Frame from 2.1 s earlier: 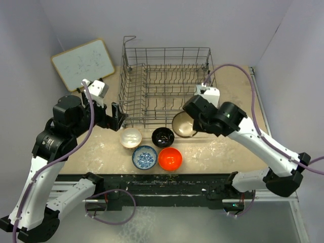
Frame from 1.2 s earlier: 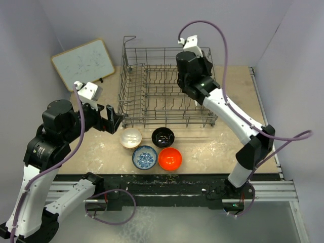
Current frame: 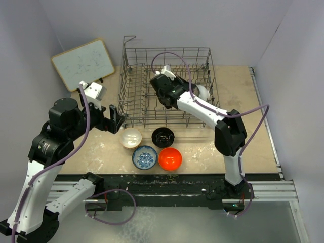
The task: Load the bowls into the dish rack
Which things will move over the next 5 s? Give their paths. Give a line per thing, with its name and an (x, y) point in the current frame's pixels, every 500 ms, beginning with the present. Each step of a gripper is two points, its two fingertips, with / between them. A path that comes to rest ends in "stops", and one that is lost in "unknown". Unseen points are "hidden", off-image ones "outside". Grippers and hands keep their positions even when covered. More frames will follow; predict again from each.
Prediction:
brown patterned bowl with tan interior: (193, 91) (192, 90) (194, 87) (195, 86) (195, 83) (195, 70) (193, 70) (202, 72) (202, 49) (186, 63) (180, 76)
robot's right gripper: (195, 85)/(195, 85) (194, 82)/(194, 82) (194, 77)/(194, 77) (196, 76)/(197, 76) (196, 75)/(196, 75) (202, 62)/(202, 62) (205, 64)/(205, 64) (228, 64)/(228, 64) (228, 39)/(228, 39) (175, 60)/(175, 60) (193, 69)/(193, 69)

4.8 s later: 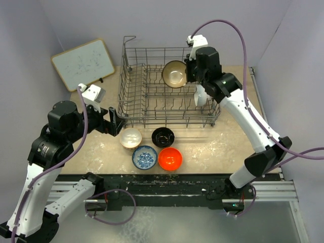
brown patterned bowl with tan interior: (175, 74) (189, 80) (193, 88) (193, 91) (193, 90) (192, 90) (189, 93) (186, 97) (185, 96) (188, 88) (190, 88)
robot's left gripper: (109, 110)/(127, 119) (111, 113)/(129, 121) (111, 115)/(128, 123) (110, 116)/(127, 124) (109, 116)/(127, 125) (108, 117)/(126, 126) (106, 118)/(124, 127) (106, 118)/(124, 127) (106, 118)/(124, 127) (105, 118)/(123, 127) (108, 120)/(125, 130)
robot's right gripper: (187, 70)/(187, 70) (202, 74)/(202, 74) (202, 83)/(202, 83) (203, 87)/(203, 87) (199, 84)/(199, 84) (196, 83)/(196, 83) (189, 85)/(189, 85) (186, 93)/(187, 90) (184, 89)/(184, 89) (189, 76)/(189, 76) (190, 79)/(190, 79)

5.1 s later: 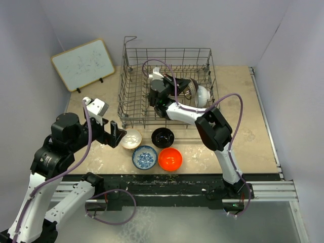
brown patterned bowl with tan interior: (190, 89) (191, 89) (184, 97) (183, 100) (193, 99) (203, 94) (207, 89) (211, 84) (208, 89) (208, 79) (206, 75)
grey wire dish rack: (169, 88) (169, 88) (168, 87) (168, 87) (179, 87) (187, 85) stops
pale blue-white bowl: (202, 96) (202, 96) (202, 95) (201, 95) (212, 93) (218, 89) (219, 90) (220, 91) (220, 91) (220, 91) (219, 93)
robot's left gripper: (109, 120)/(126, 131) (112, 121)/(128, 132) (114, 121)/(130, 132) (116, 121)/(132, 132) (117, 120)/(133, 132) (118, 121)/(132, 133) (119, 121)/(133, 133) (120, 121)/(135, 134) (122, 123)/(136, 136) (125, 122)/(138, 135) (131, 115)/(145, 127)
robot's right gripper: (190, 80)/(190, 80) (190, 81)/(190, 80) (183, 85)/(183, 85) (185, 92)/(185, 92) (199, 91)/(199, 91) (209, 86)/(209, 86) (211, 81)/(211, 80) (215, 76)/(215, 76) (209, 81)/(209, 81) (211, 73)/(211, 72) (214, 68)/(214, 68)

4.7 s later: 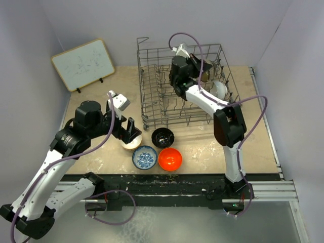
brown patterned bowl with tan interior: (207, 70) (206, 79) (204, 88) (204, 91) (203, 89) (203, 91) (203, 91) (201, 91) (197, 95) (198, 99) (200, 94)
grey wire dish rack: (187, 86) (186, 88) (184, 90) stops
pale blue-white bowl: (220, 91) (218, 95) (216, 100) (215, 103) (215, 103) (215, 103) (215, 105) (215, 105) (215, 105) hidden hidden
robot's left gripper: (127, 119)/(141, 132) (133, 114)/(146, 125) (134, 114)/(147, 125) (138, 116)/(151, 126) (143, 117)/(155, 126) (146, 119)/(157, 125) (148, 118)/(158, 124) (147, 119)/(157, 126) (148, 121)/(158, 130) stops
robot's right gripper: (212, 65)/(212, 65) (213, 69)/(213, 69) (209, 79)/(209, 79) (206, 80)/(206, 80) (205, 71)/(205, 71) (206, 76)/(206, 76) (207, 82)/(207, 82) (208, 72)/(208, 72) (204, 93)/(204, 93) (209, 94)/(209, 94) (213, 90)/(213, 90)

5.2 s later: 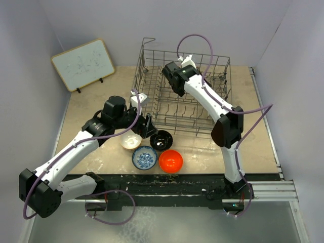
brown patterned bowl with tan interior: (199, 92) (194, 94) (189, 93) (184, 90) (180, 86) (179, 87) (186, 92) (197, 96) (204, 95) (213, 92) (221, 95)
grey wire dish rack: (183, 93) (183, 93) (183, 93) (183, 93) (183, 93) (183, 93) (185, 92) (190, 91) (196, 90) (199, 91) (199, 91)
pale blue-white bowl: hidden hidden hidden hidden hidden (215, 105) (216, 105) (221, 104) (226, 103) (229, 103) (229, 103)
robot's left gripper: (147, 121)/(158, 131) (147, 121)/(157, 131) (137, 104)/(149, 116) (134, 105)/(147, 116) (126, 104)/(141, 111) (122, 102)/(138, 103) (132, 99)/(143, 100) (139, 92)/(139, 92) (151, 88)/(151, 88) (148, 97)/(158, 97) (145, 101)/(159, 104)
robot's right gripper: (211, 85)/(211, 85) (206, 86)/(206, 86) (197, 77)/(197, 77) (178, 73)/(178, 73) (184, 80)/(184, 80) (188, 84)/(188, 84) (196, 89)/(196, 89) (211, 95)/(211, 95) (216, 100)/(216, 100) (229, 87)/(229, 87) (233, 94)/(233, 94)

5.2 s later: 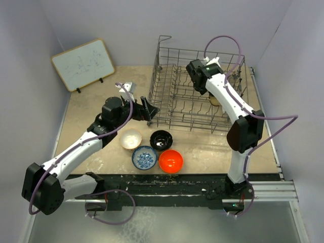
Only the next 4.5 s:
brown patterned bowl with tan interior: (218, 96) (221, 94) (222, 96) (222, 97) (221, 98) (219, 100) (216, 103) (213, 106) (210, 109) (210, 109)
grey wire dish rack: (199, 91) (200, 90) (200, 90) (200, 90) (200, 90) (200, 90) (199, 92) (197, 94) stops
pale blue-white bowl: (229, 103) (230, 103) (232, 102) (232, 102) (232, 102) (232, 102) (230, 106) (228, 109) (226, 112) (226, 112)
robot's left gripper: (145, 106)/(158, 109) (150, 110)/(162, 114) (154, 111)/(165, 116) (156, 112)/(167, 118) (157, 112)/(168, 118) (157, 113)/(168, 119) (157, 113)/(168, 119) (157, 112)/(168, 117) (157, 108)/(169, 113) (157, 93)/(169, 101)
robot's right gripper: (230, 92)/(230, 92) (232, 89)/(232, 89) (228, 91)/(228, 91) (225, 89)/(225, 89) (222, 95)/(226, 90) (218, 100)/(225, 89) (215, 106)/(224, 95) (190, 96)/(206, 88) (193, 82)/(214, 79) (225, 100)/(245, 107)

